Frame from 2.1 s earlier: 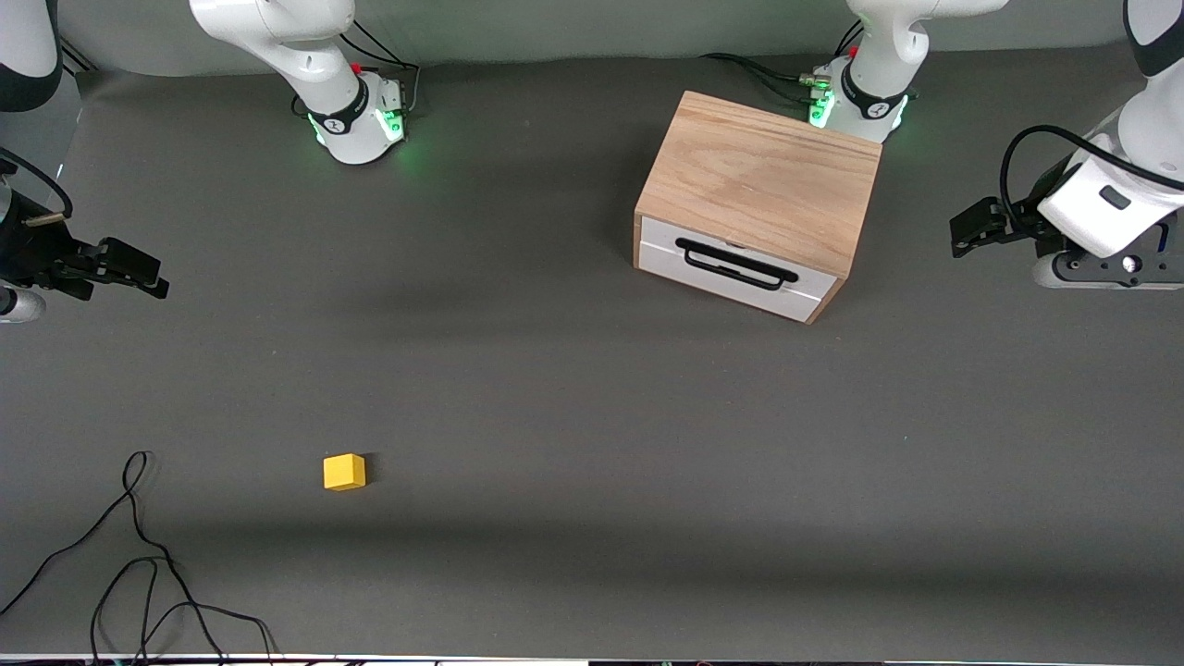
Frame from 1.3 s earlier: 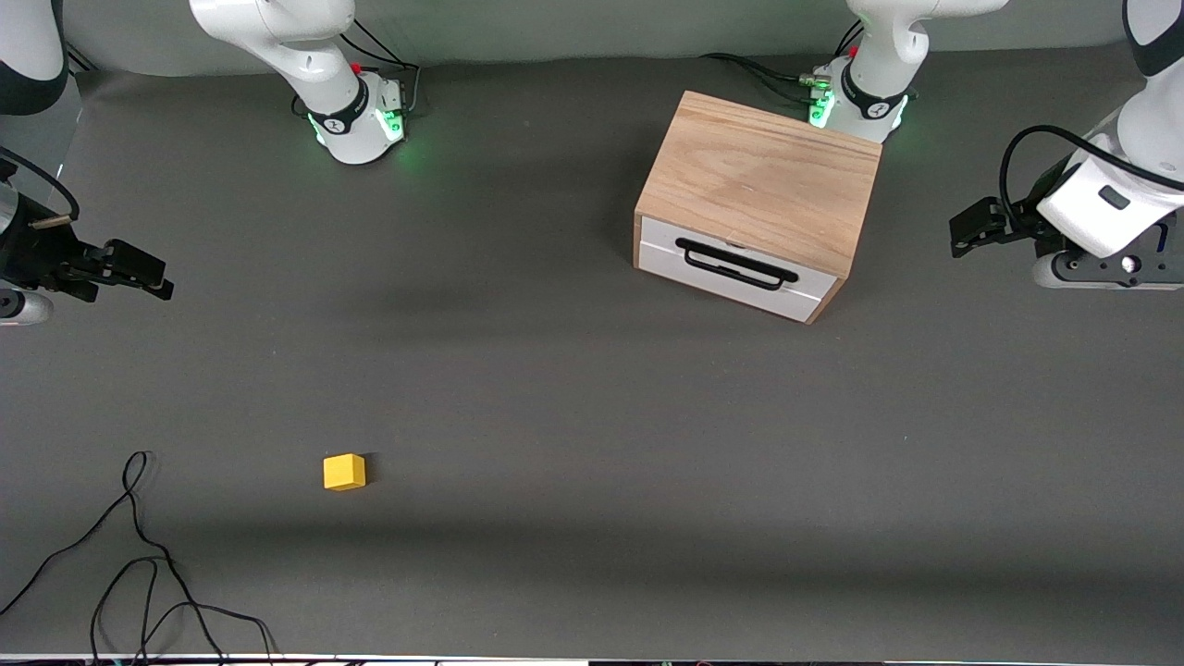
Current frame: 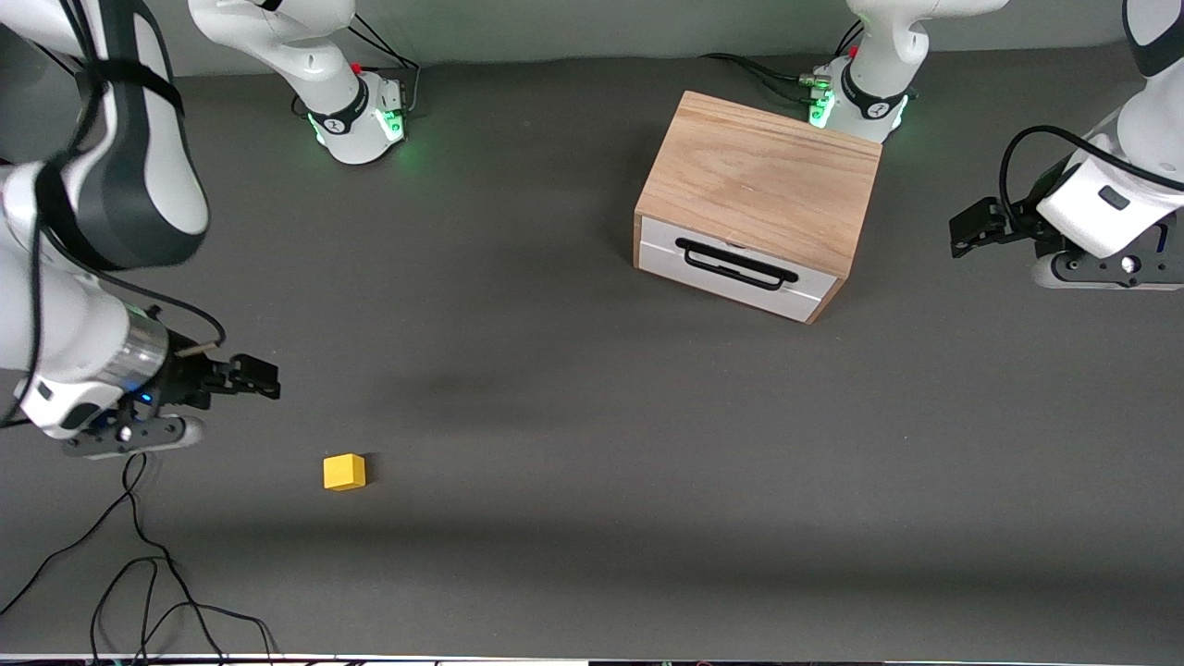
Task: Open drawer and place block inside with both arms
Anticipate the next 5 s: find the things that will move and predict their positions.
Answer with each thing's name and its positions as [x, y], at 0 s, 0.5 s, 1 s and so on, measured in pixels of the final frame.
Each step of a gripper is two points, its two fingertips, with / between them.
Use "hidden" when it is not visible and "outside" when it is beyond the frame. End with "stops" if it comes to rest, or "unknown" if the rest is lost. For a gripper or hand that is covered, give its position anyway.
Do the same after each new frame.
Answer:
yellow block: [344, 472] [344, 472] [344, 472] [344, 472] [343, 472] [341, 472] [340, 472] [320, 458] [281, 408] [236, 346] [196, 287]
robot's left gripper: [957, 251]/[1035, 251] [958, 251]/[1036, 251] [958, 251]/[1036, 251] [958, 251]/[1036, 251] [958, 251]/[1036, 251] [952, 248]/[1030, 249] [931, 255]/[1007, 258] [821, 297]/[887, 285] [757, 304]/[809, 270] [723, 306]/[760, 264] [710, 299]/[747, 259]
robot's right gripper: [211, 401]/[275, 392] [257, 442]/[315, 435] [296, 472]/[347, 467] [310, 478]/[360, 473] [313, 479]/[362, 474] [320, 485]/[360, 481] [327, 485]/[356, 482] [316, 478]/[346, 475] [243, 405]/[279, 400] [171, 315]/[211, 312] [173, 305]/[211, 303]

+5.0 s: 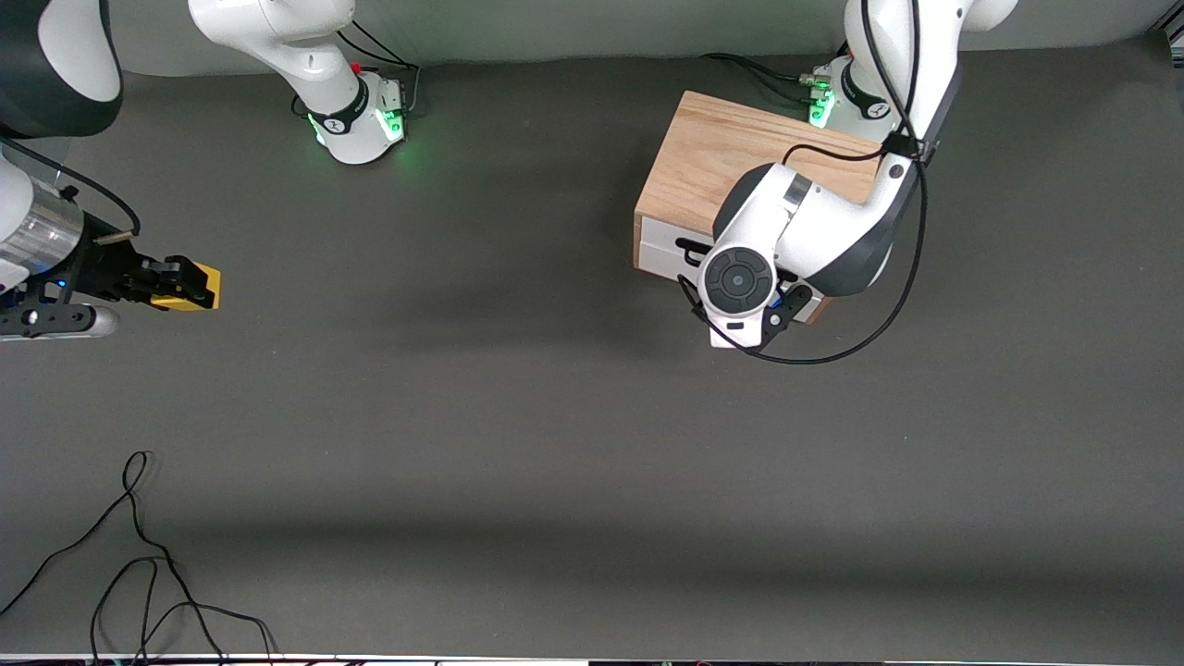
white-fronted drawer with black handle: [747, 229] [747, 229] [747, 230] [746, 233] [742, 241] [734, 259] [733, 263] [733, 263] [733, 263] [731, 269] [725, 280]
robot's left gripper: [710, 299]/[747, 259] [710, 302]/[746, 263] [704, 312]/[739, 273] [699, 320]/[734, 282] [694, 332]/[729, 293] [683, 356]/[718, 317] [670, 373]/[706, 334] [677, 360]/[714, 320] [679, 356]/[715, 317] [675, 370]/[711, 332] [671, 381]/[709, 343]

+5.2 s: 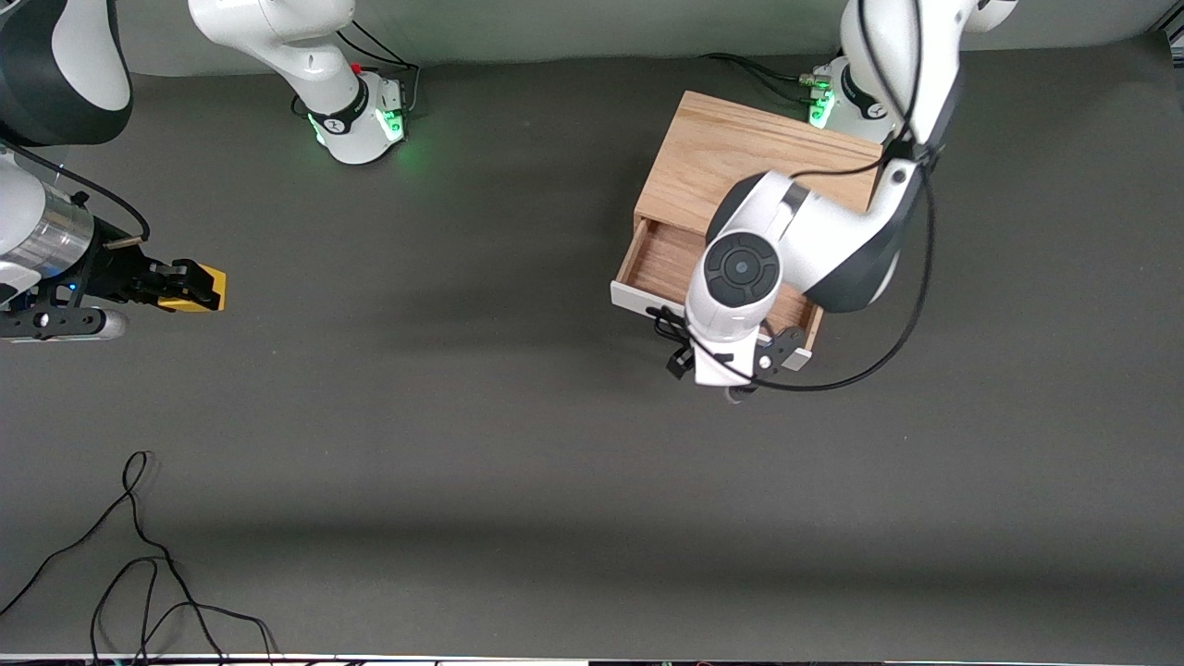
yellow block: [202, 289] [202, 289] [296, 265] [437, 238] [574, 236] hidden hidden hidden hidden hidden [679, 285]
robot's left gripper: [688, 362]/[728, 322] [796, 311]/[853, 270] [934, 289]/[1011, 268] [945, 305]/[1026, 300] [964, 303]/[1046, 302] [982, 290]/[1064, 290] [980, 267]/[1061, 270] stops
robot's right gripper: [178, 305]/[215, 304] [178, 305]/[215, 304] [252, 290]/[289, 292] [418, 239]/[454, 248] [557, 234]/[590, 249] [638, 253]/[668, 269] [651, 275]/[679, 290] [657, 286]/[685, 300] [654, 286]/[691, 304] [643, 259]/[692, 284] [581, 220]/[638, 250]

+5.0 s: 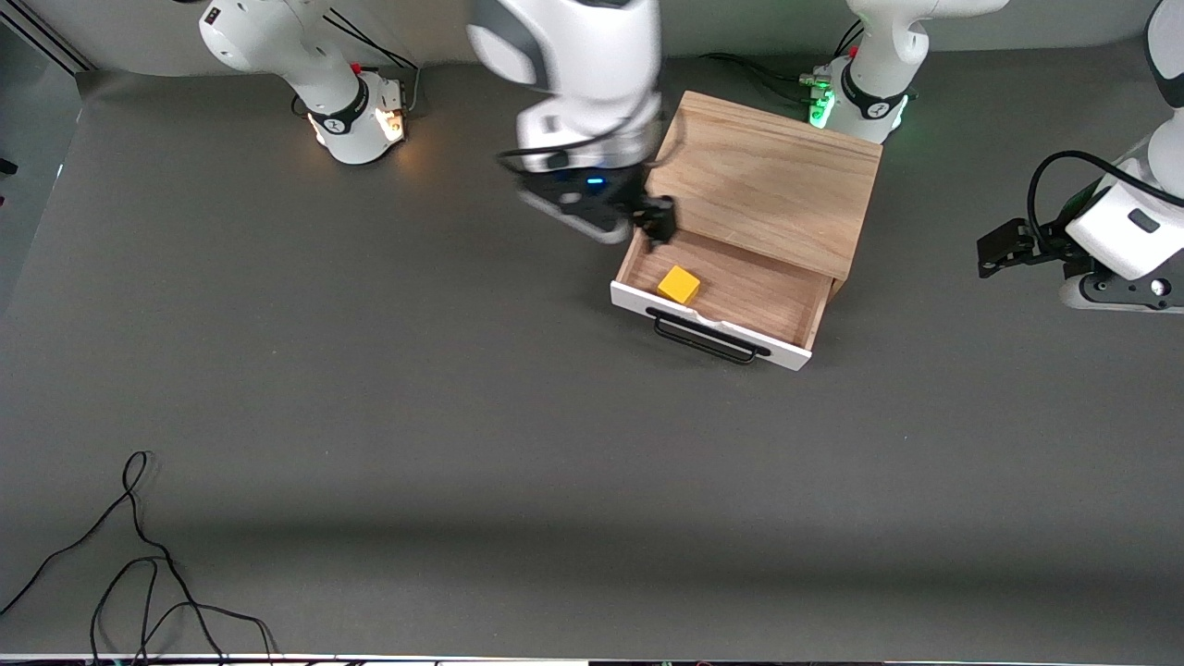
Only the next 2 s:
robot's right gripper: [589, 220]/[645, 249] [376, 235]/[438, 256] [196, 257]/[266, 260] [101, 274]/[170, 272] [83, 284]/[151, 283]

